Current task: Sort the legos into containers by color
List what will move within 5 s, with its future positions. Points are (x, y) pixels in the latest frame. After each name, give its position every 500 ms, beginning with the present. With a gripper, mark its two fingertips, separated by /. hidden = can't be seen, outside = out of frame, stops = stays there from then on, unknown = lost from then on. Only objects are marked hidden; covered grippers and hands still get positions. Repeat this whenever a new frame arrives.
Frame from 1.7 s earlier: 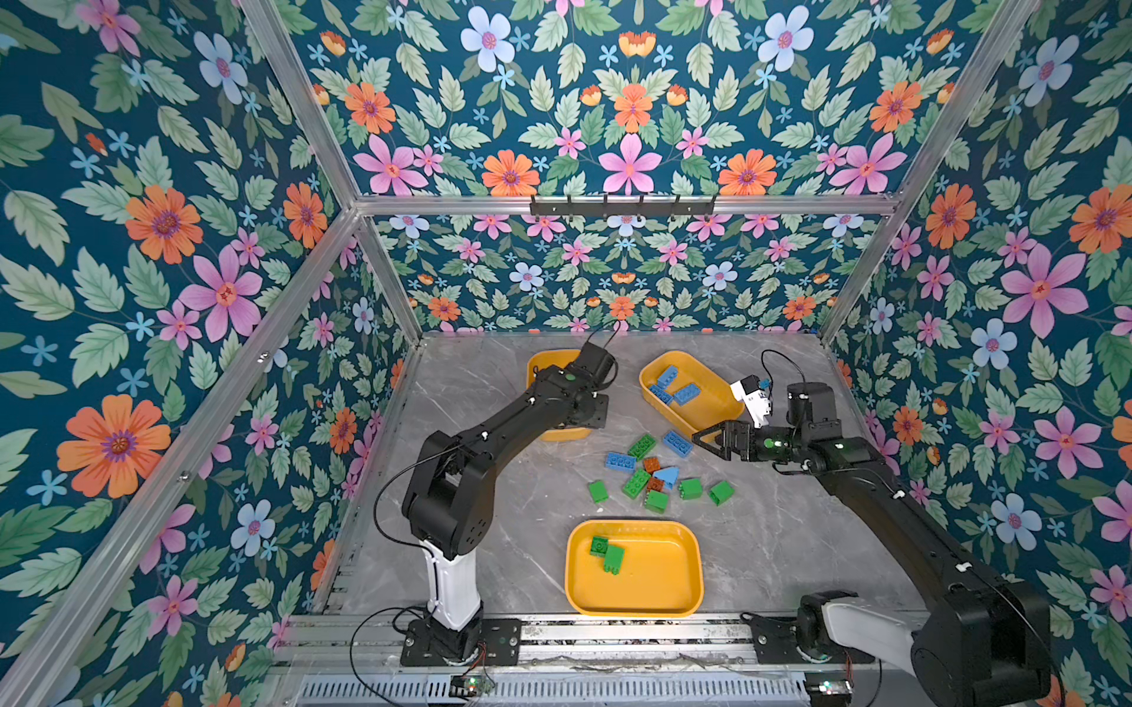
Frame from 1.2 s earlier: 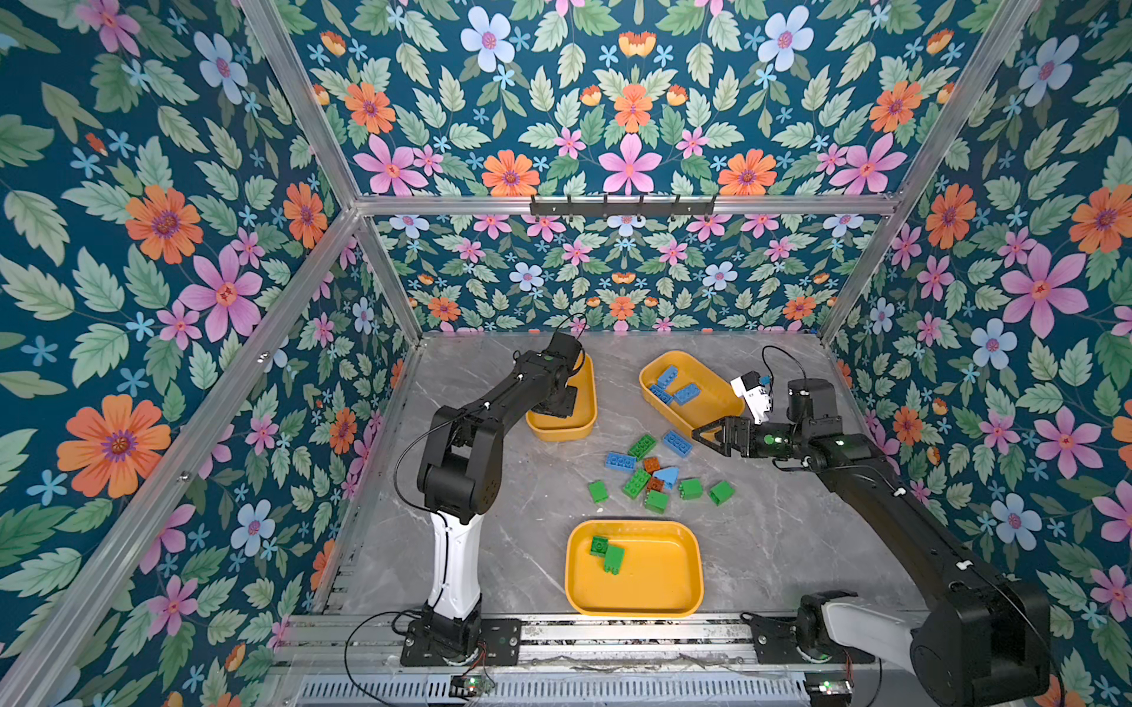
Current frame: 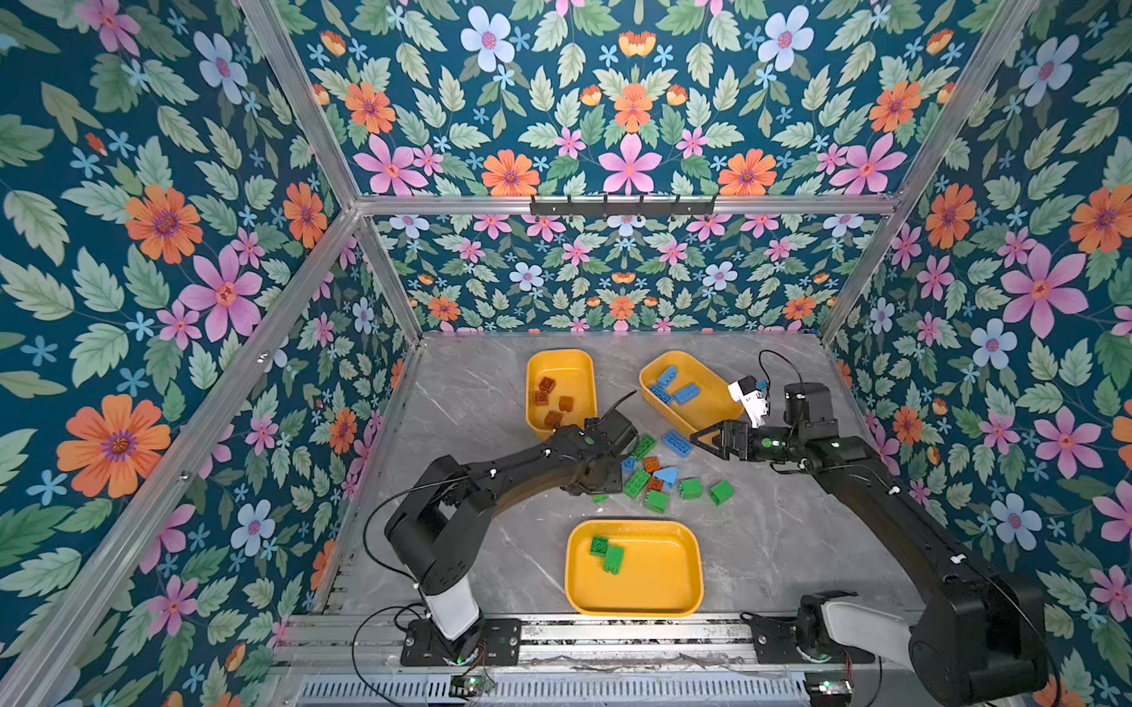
small green lego brick: (598, 491) hidden hidden hidden hidden (588, 583) stops
robot's left gripper: (585, 485)/(611, 484) (585, 496)/(605, 495) (586, 488)/(598, 487) (598, 484)/(611, 486) (578, 552)/(592, 555) (582, 531)/(612, 538) (601, 455)/(625, 474) (610, 440)/(620, 466) (620, 443)/(625, 466) (625, 439)/(630, 460) (620, 457)/(626, 476)

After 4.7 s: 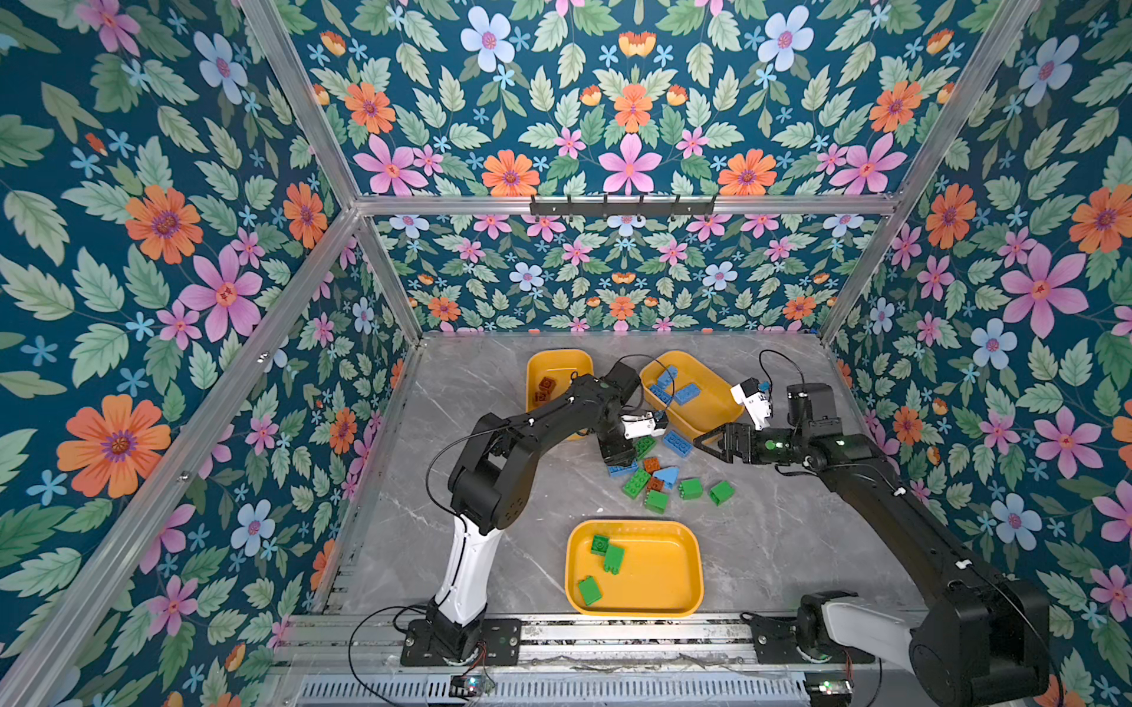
long blue lego brick: (621, 467) hidden hidden hidden hidden (686, 376) stops
robot's left gripper: (623, 445)/(629, 466) (620, 459)/(625, 474) (624, 451)/(627, 461) (653, 400)/(659, 410) (671, 371)/(679, 378) (671, 359)/(689, 372) (649, 385)/(670, 400) (633, 426)/(653, 442) (635, 433)/(653, 448) stops

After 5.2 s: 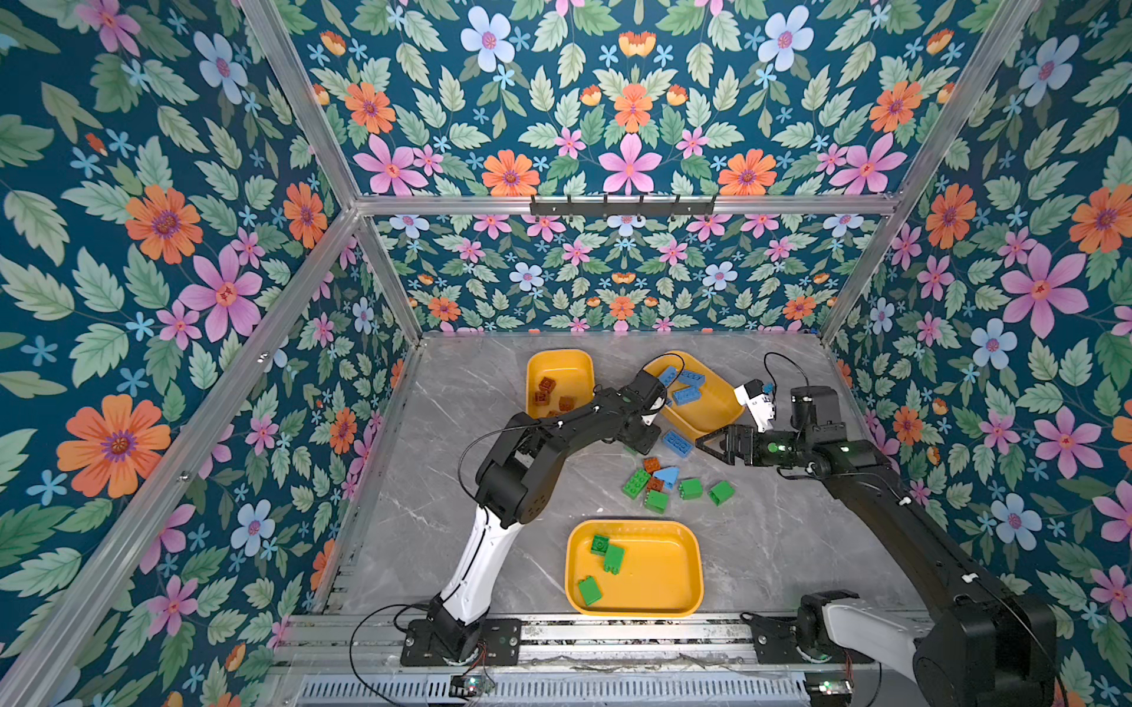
robot's left gripper: (637, 438)/(651, 447) (633, 441)/(645, 449) (640, 421)/(650, 428) (639, 461)/(650, 468) (623, 542)/(635, 549) (618, 568)/(633, 580) (631, 512)/(656, 528) (621, 479)/(642, 493) (623, 483)/(641, 497) (628, 472)/(639, 480) (638, 494)/(649, 503)

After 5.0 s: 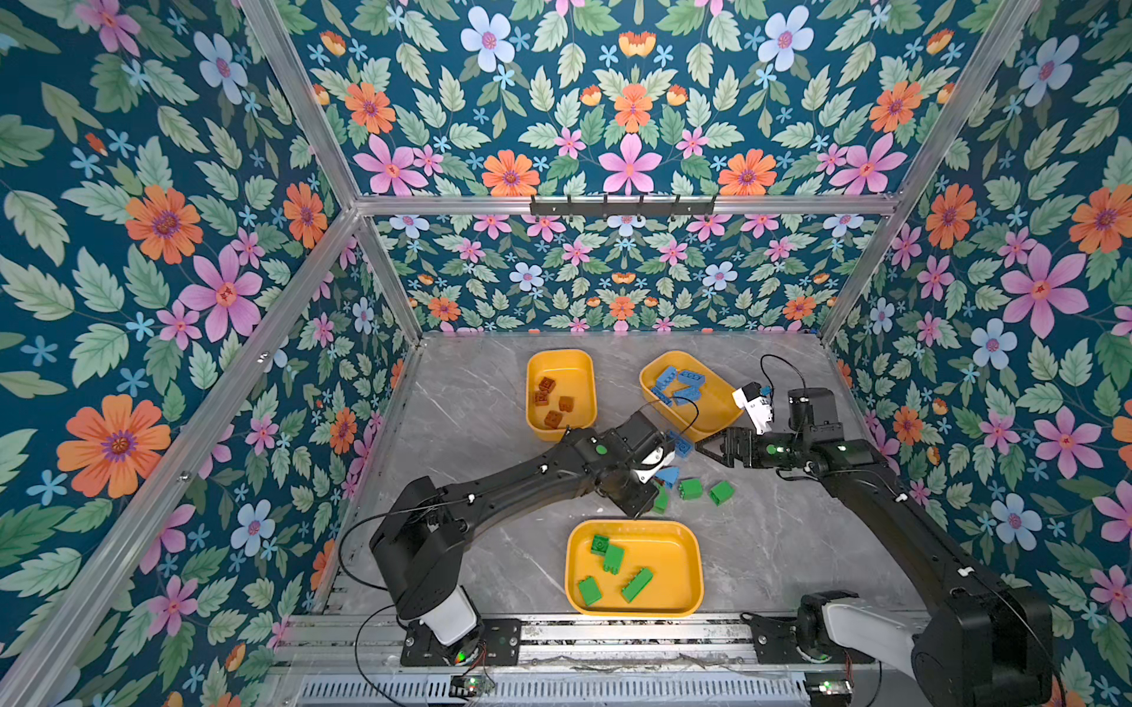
robot's left gripper: (639, 499)/(649, 508) (630, 550)/(640, 560) (633, 514)/(654, 531) (636, 458)/(659, 462) (641, 455)/(662, 452) (643, 463)/(661, 461) (637, 464)/(646, 463) (610, 425)/(622, 426) (567, 384)/(578, 385) (558, 373)/(576, 375) (559, 381)/(587, 384)

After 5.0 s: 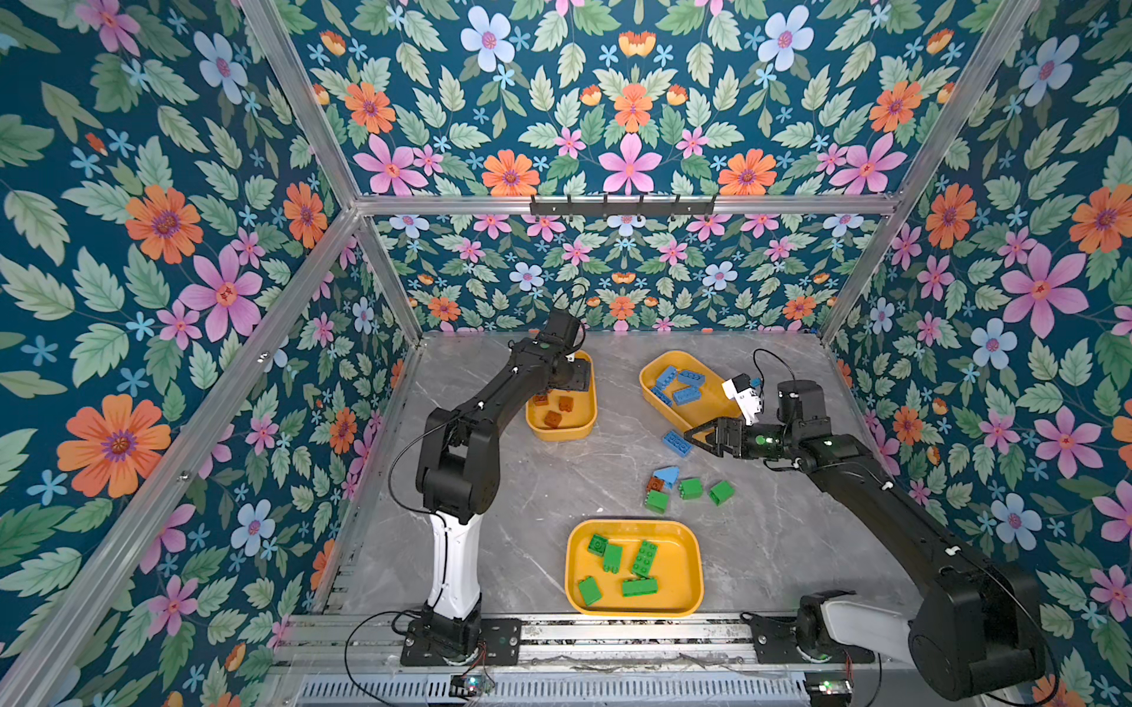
brown square lego brick: (654, 484) (654, 484) hidden hidden hidden hidden hidden hidden (547, 408) hidden hidden
robot's left gripper: (557, 378)/(585, 381) (597, 429)/(626, 436) (621, 465)/(650, 471) (634, 478)/(662, 486) (639, 477)/(661, 485) (632, 474)/(644, 479) (588, 411)/(600, 414) (546, 388)/(559, 391) (539, 380)/(571, 385) (559, 418)/(591, 423) (560, 422)/(590, 425)
robot's right gripper: (685, 435)/(705, 438) (686, 437)/(706, 440) (689, 453)/(711, 455) (691, 458)/(715, 460) (692, 459)/(716, 461) (693, 458)/(716, 460) (688, 449)/(710, 450) (688, 448)/(710, 450) (680, 445)/(702, 446) (667, 468)/(690, 455) (668, 483)/(687, 464)

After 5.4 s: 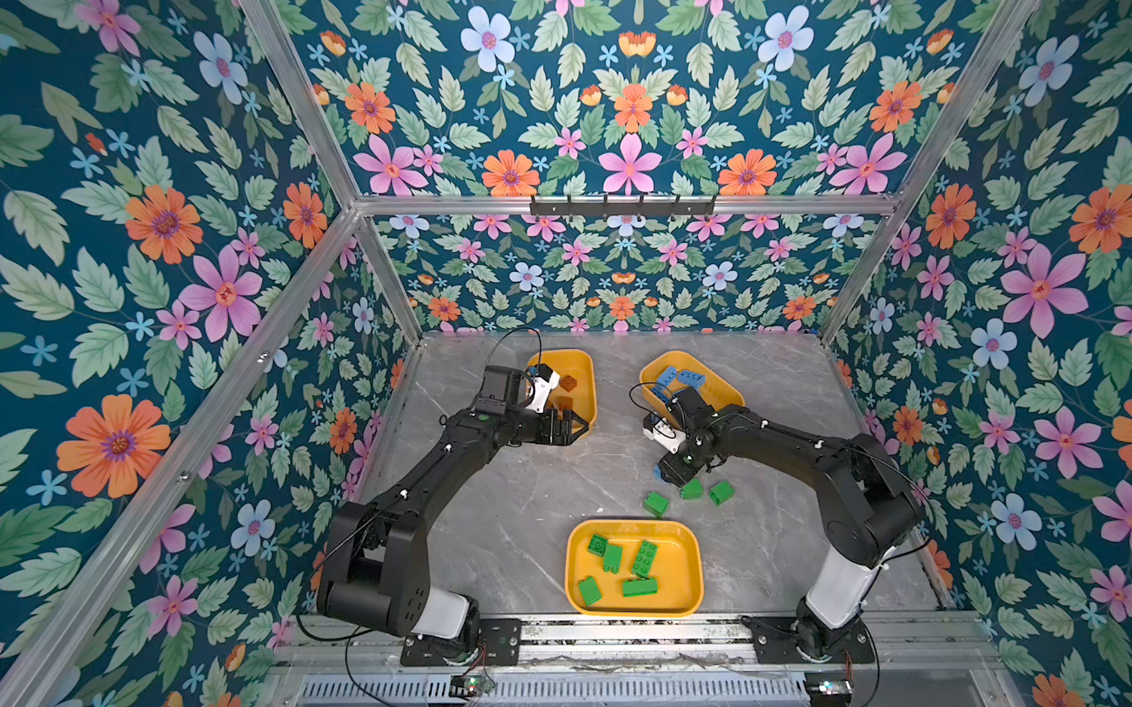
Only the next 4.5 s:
light blue sloped lego brick: (667, 472) (665, 470) (674, 414) hidden (685, 410) hidden hidden hidden hidden hidden
robot's right gripper: (664, 479)/(680, 463) (666, 477)/(674, 468) (675, 423)/(687, 413) (693, 405)/(705, 398) (677, 416)/(701, 400) (663, 459)/(684, 440) (664, 451)/(683, 434) (662, 457)/(679, 441) (658, 458)/(674, 443) (664, 461)/(673, 453)

